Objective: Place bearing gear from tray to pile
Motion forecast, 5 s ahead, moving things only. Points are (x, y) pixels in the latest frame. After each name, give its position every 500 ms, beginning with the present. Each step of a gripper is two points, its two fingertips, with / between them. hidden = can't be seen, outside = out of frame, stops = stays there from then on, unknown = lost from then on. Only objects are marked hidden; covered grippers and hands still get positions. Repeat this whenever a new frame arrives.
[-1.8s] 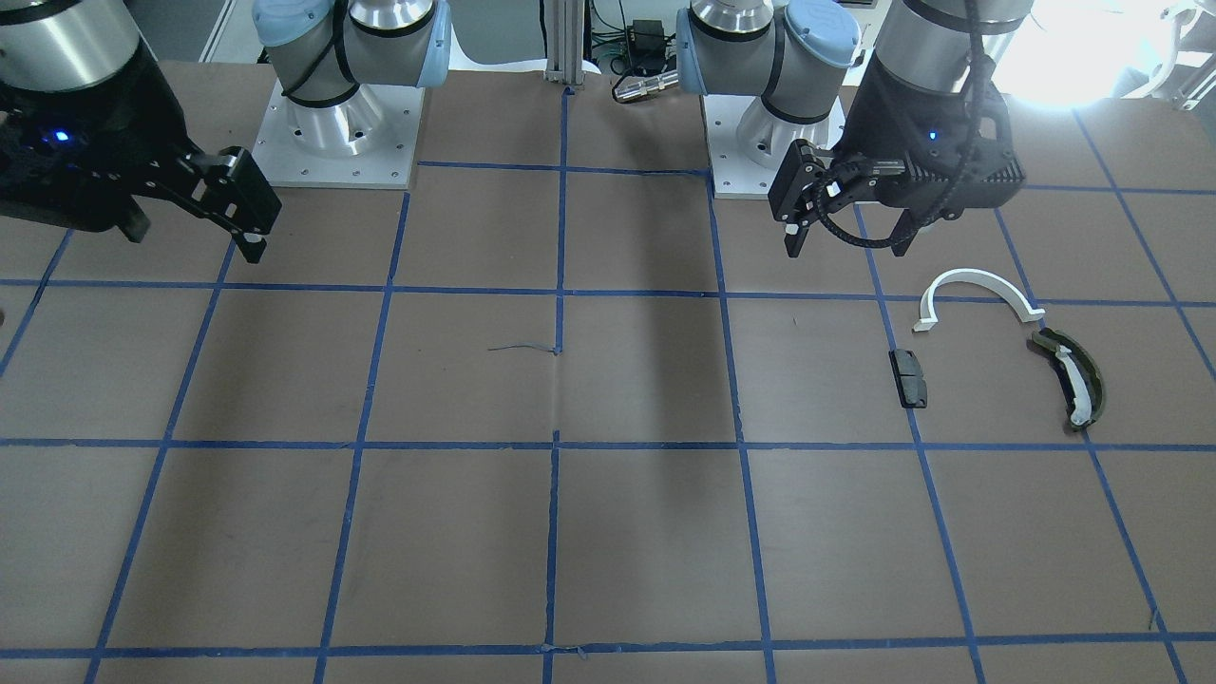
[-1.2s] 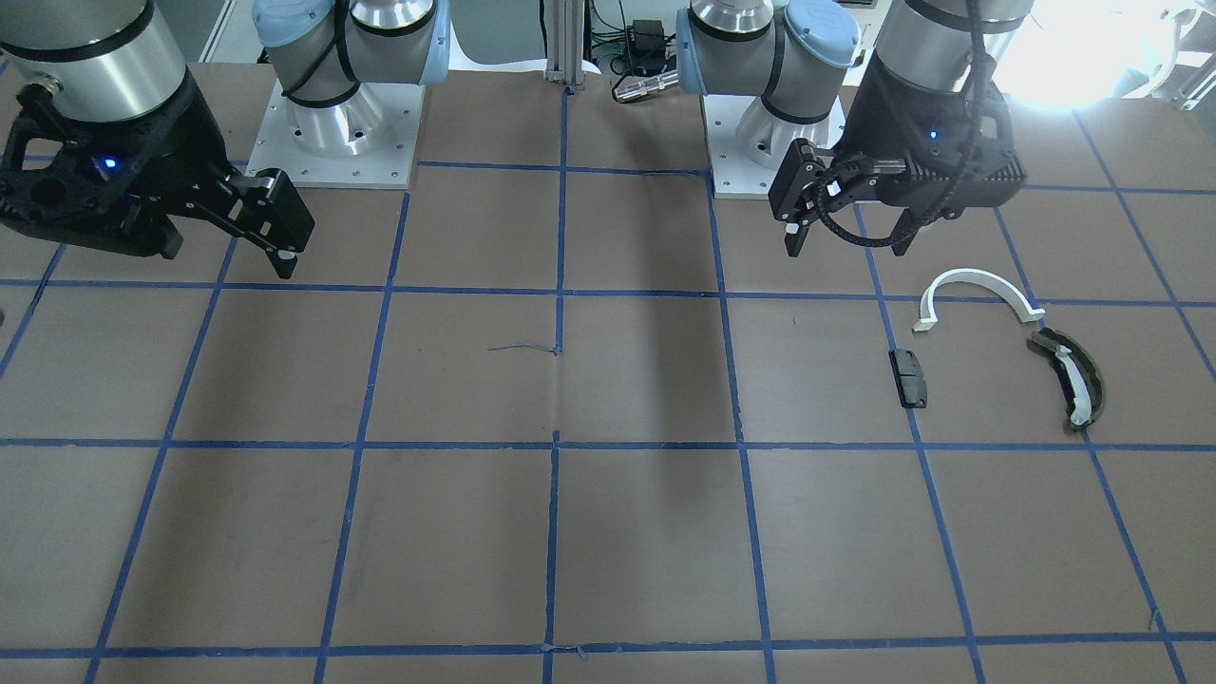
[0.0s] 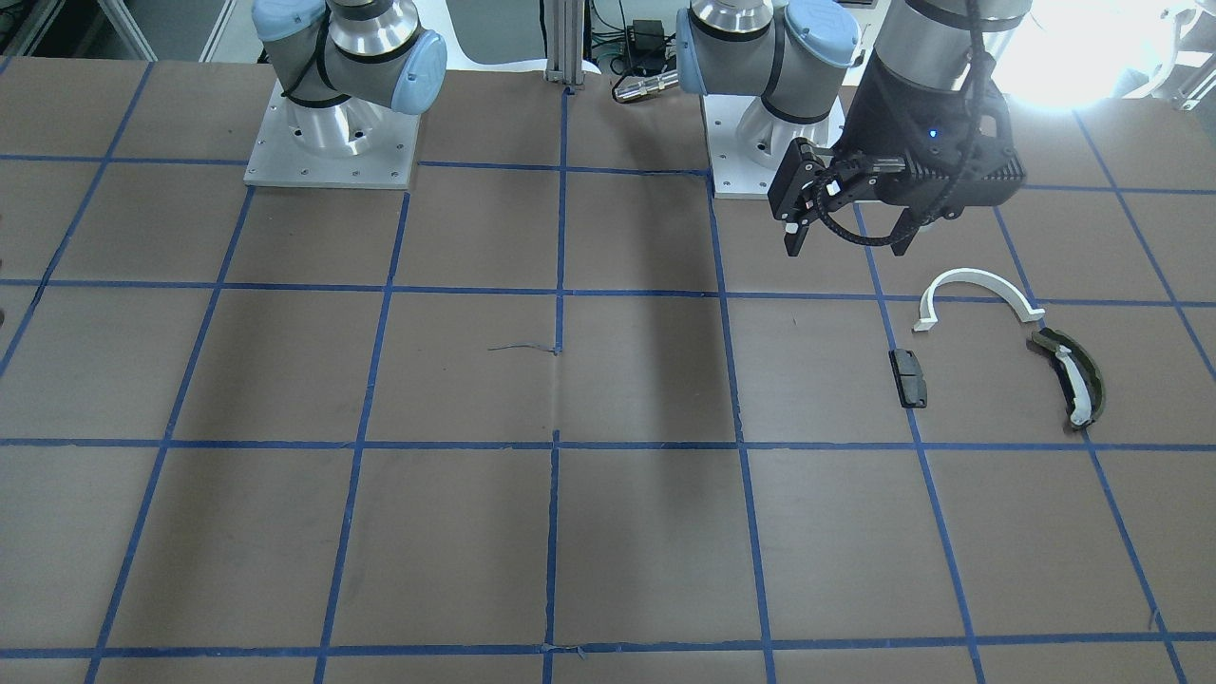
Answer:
robot's right gripper: outside outside outside outside outside outside outside outside outside (240, 461)/(220, 466) (497, 448)/(479, 448)

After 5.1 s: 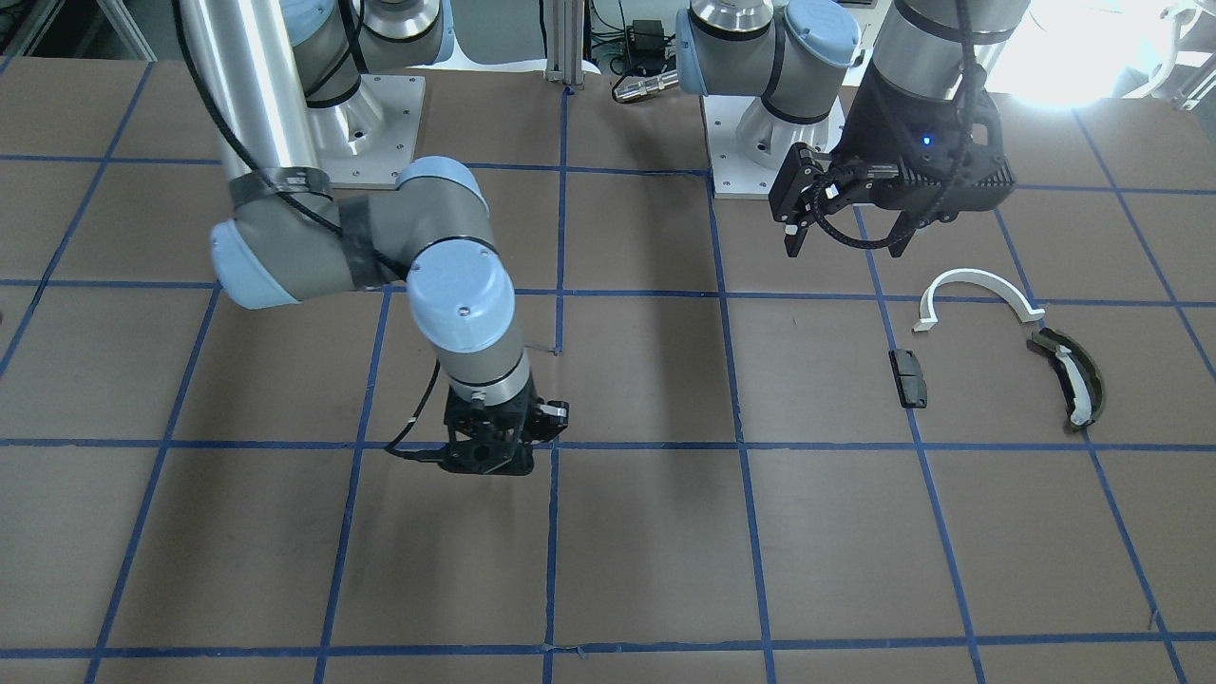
robot's left gripper: (886, 252)/(792, 252) (887, 253)/(793, 253) (886, 253)/(793, 253) (848, 288)/(759, 290) (704, 391)/(621, 392) (597, 449)/(521, 451) (583, 452)/(513, 454) (581, 459)/(517, 460) (574, 456)/(535, 457) (571, 452)/(554, 452) (676, 439)/(657, 438)
robot's right gripper: (524, 444)/(507, 444) (561, 442)/(538, 442) (418, 484)/(341, 487) (118, 465)/(21, 475) outside outside outside outside outside outside outside

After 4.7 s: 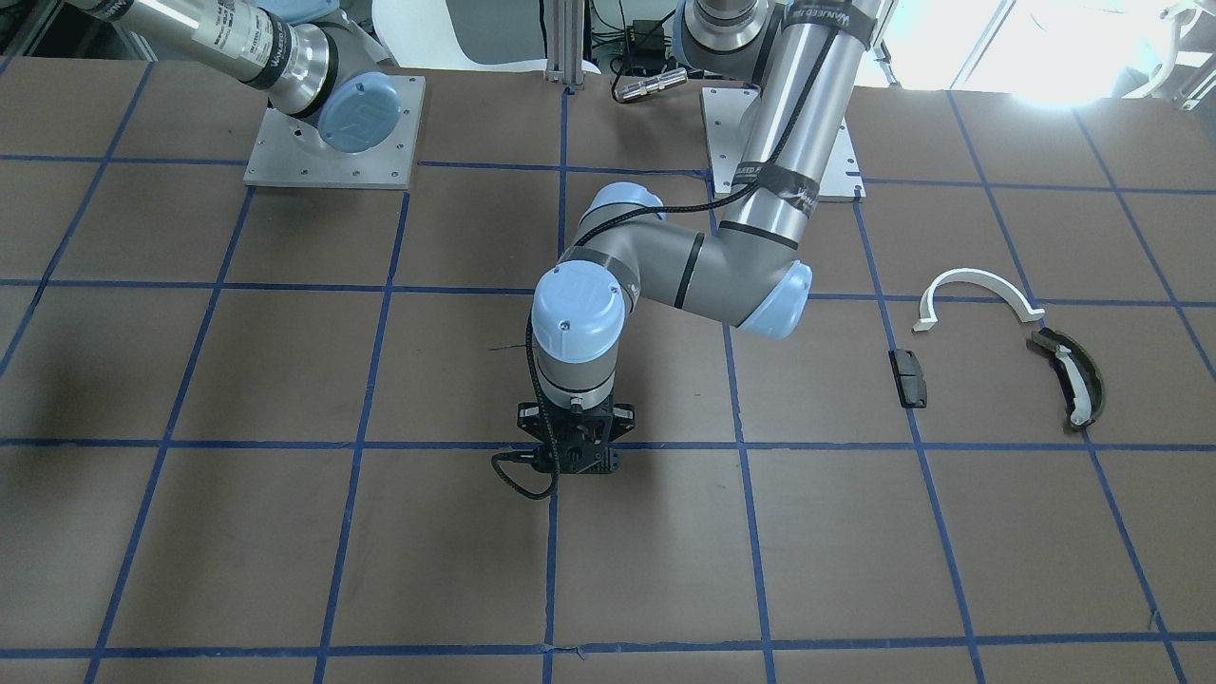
robot's left gripper: (589, 449)/(570, 448) (741, 428)/(722, 428) (881, 383)/(863, 385) (946, 361)/(930, 361) (961, 357)/(945, 357) (994, 370)/(944, 370) (933, 403)/(874, 400) (804, 413)/(743, 416) (677, 434)/(614, 442) (598, 447)/(537, 456) (588, 460)/(536, 467)
robot's right gripper: outside outside (19, 496)/outside (293, 510)/(271, 511) (533, 467)/(515, 464) (575, 456)/(551, 453) (532, 451)/(459, 445) (381, 330)/(290, 321) (323, 225)/(228, 214) stops

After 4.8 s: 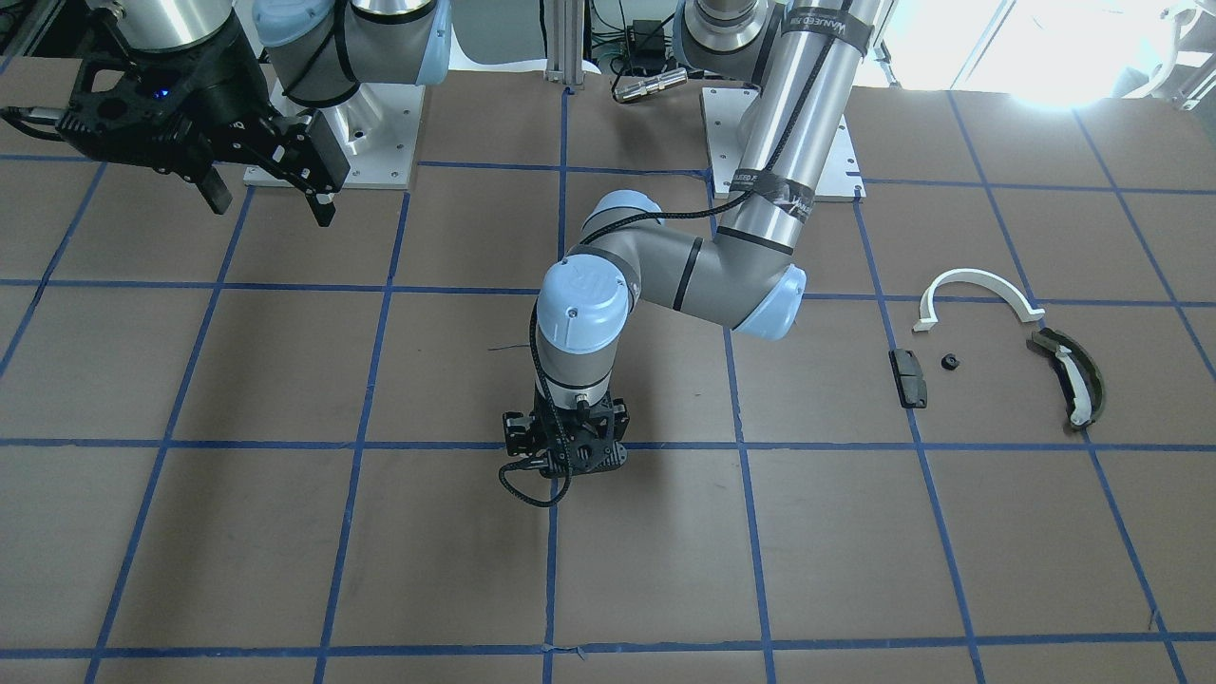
robot's left gripper: (589, 455)/(531, 463) (585, 464)/(546, 470) (581, 465)/(550, 470) (585, 455)/(566, 457) (756, 446)/(735, 447) (937, 402)/(918, 400) (1014, 359)/(998, 357) (997, 350)/(982, 348) (974, 349)/(959, 346) (991, 354)/(960, 348) (992, 382)/(933, 372)

